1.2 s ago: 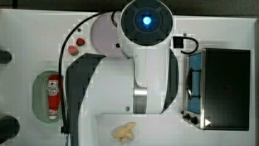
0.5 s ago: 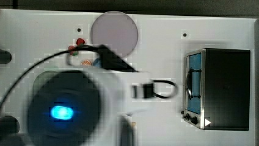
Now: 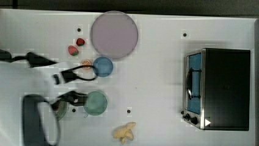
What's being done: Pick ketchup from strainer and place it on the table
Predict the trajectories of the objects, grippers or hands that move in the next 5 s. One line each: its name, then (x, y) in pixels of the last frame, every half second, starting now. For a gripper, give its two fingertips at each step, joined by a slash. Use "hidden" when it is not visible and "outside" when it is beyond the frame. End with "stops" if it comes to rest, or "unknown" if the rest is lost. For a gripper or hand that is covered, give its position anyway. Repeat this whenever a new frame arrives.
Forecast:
red ketchup bottle: (55, 96) (55, 96) (55, 96) (55, 96) (55, 96) (52, 93) (48, 90) (44, 88) (56, 79) (96, 65) hidden
gripper: (79, 96)/(54, 86) (47, 102)/(23, 99) (45, 102)/(23, 102) (57, 102)/(38, 102) (58, 100)/(39, 99) (60, 96)/(48, 95) (60, 97)/(48, 96) (48, 95)/(34, 93) (57, 84)/(41, 82) (113, 67)/(98, 63) (161, 72)/(147, 66)

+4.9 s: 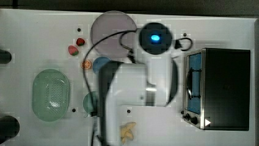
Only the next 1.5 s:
red ketchup bottle: hidden (155, 81) (150, 83) (142, 86)
gripper: (153, 69)/(139, 63) (163, 84)/(150, 78) (147, 86)/(136, 82) (146, 90)/(130, 84)

